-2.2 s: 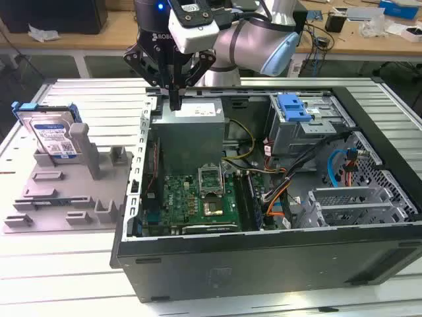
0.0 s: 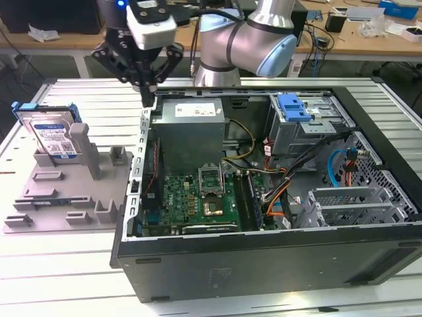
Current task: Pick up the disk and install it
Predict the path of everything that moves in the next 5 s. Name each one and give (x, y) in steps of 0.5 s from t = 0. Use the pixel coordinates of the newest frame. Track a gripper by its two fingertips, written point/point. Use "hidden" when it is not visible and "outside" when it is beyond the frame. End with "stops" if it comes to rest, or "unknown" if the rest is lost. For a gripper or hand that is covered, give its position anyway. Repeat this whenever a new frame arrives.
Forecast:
gripper: (146, 102)/(146, 102) (130, 99)/(130, 99) (118, 97)/(118, 97) (106, 95)/(105, 95) (93, 93)/(92, 93) (79, 92)/(79, 92) (67, 91)/(67, 91) (52, 90)/(52, 90) (39, 88)/(38, 88) stops

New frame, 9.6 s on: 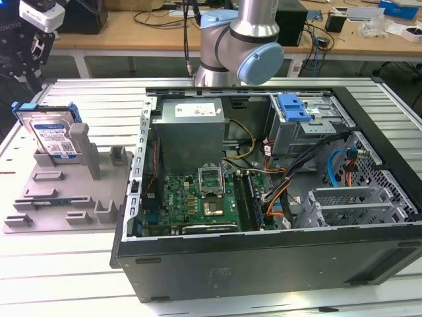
gripper: (34, 87)/(33, 87) (33, 88)/(33, 88) (36, 86)/(27, 91) (37, 84)/(24, 93) (35, 84)/(24, 94) (35, 82)/(24, 95) (37, 83)/(27, 95) (37, 83)/(28, 95) (36, 82)/(26, 94) (30, 80)/(20, 93) (30, 82)/(20, 94)

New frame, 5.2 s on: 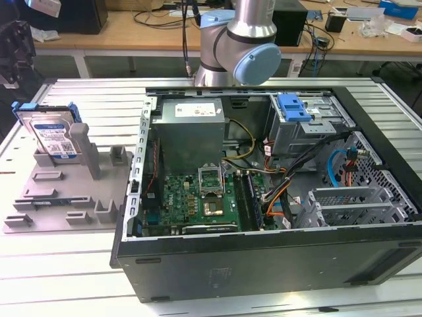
gripper: (30, 83)/(21, 95) (31, 85)/(22, 97) (30, 88)/(21, 100) (30, 91)/(21, 103) (32, 94)/(23, 106) (34, 97)/(25, 110) (35, 100)/(26, 113) (35, 102)/(27, 115) stops

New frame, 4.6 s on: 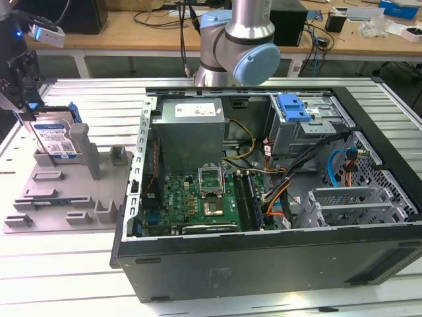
gripper: (36, 105)/(28, 117) (36, 105)/(28, 118) (37, 107)/(29, 119) (38, 108)/(29, 120) (38, 109)/(30, 121) (38, 110)/(30, 122) (39, 111)/(31, 123) (39, 111)/(31, 124) stops

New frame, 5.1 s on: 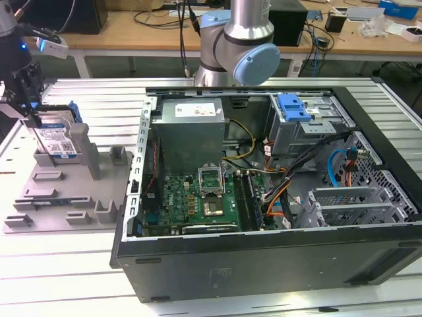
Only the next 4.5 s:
hard disk in blue caddy: (55, 132) (55, 132) (55, 132) (55, 132) (55, 132) (55, 132) (54, 130) (52, 127) (50, 124) (48, 121)
gripper: (39, 114)/(32, 124) (39, 114)/(32, 124) (39, 114)/(33, 124) (39, 115)/(33, 124) (38, 115)/(33, 124) (38, 115)/(33, 124) (38, 115)/(33, 124) (36, 111)/(30, 120) (33, 107)/(27, 115) (30, 102)/(24, 111)

